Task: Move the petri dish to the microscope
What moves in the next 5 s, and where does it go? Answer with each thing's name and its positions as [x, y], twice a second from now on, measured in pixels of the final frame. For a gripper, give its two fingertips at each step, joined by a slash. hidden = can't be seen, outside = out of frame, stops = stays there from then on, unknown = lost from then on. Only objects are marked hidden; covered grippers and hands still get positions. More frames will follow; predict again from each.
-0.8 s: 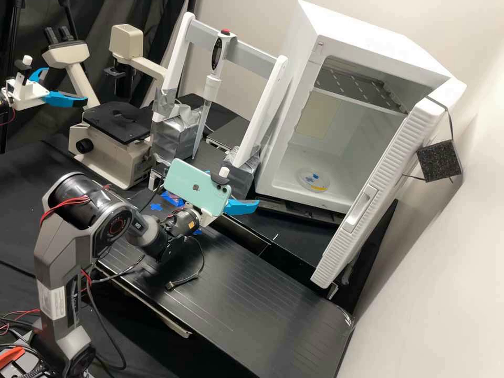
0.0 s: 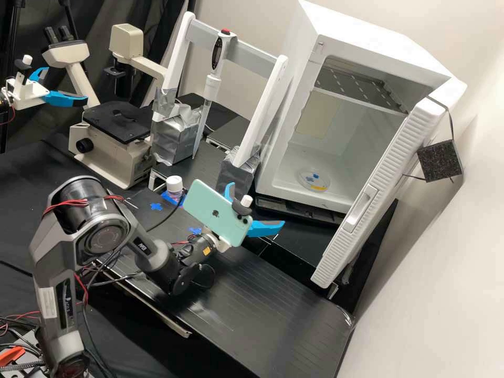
clear petri dish: [313, 180] [313, 180] hidden hidden hidden hidden hidden hidden hidden hidden [269, 208]
robot's right gripper: [284, 225]/[235, 186] [338, 219]/[291, 178] [347, 191]/[297, 160] [344, 180]/[293, 155] [343, 190]/[294, 165] [338, 185]/[302, 166] [337, 183]/[300, 165] [337, 183]/[300, 165] [342, 189]/[305, 170] [343, 197]/[304, 174] [297, 220]/[255, 197]

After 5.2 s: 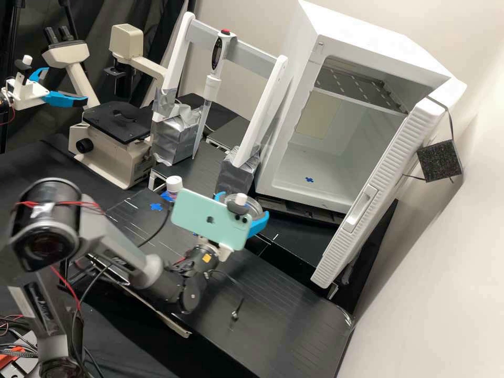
clear petri dish: [243, 209] [141, 163] [87, 119] hidden hidden hidden hidden [117, 114] stops
robot's right gripper: [268, 215]/[223, 194] [171, 161]/[117, 157] [118, 112]/[62, 116] [130, 95]/[78, 98] [129, 86]/[80, 87] [136, 110]/[91, 107] [138, 113]/[95, 110] [139, 110]/[98, 107] [141, 107]/[100, 104] [148, 110]/[93, 107] [144, 117]/[87, 113]

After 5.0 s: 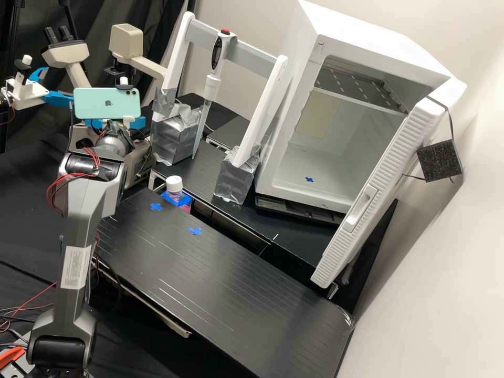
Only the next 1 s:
robot's right gripper: [144, 117]/[87, 113] [126, 106]/[56, 104] [115, 121]/[28, 117]

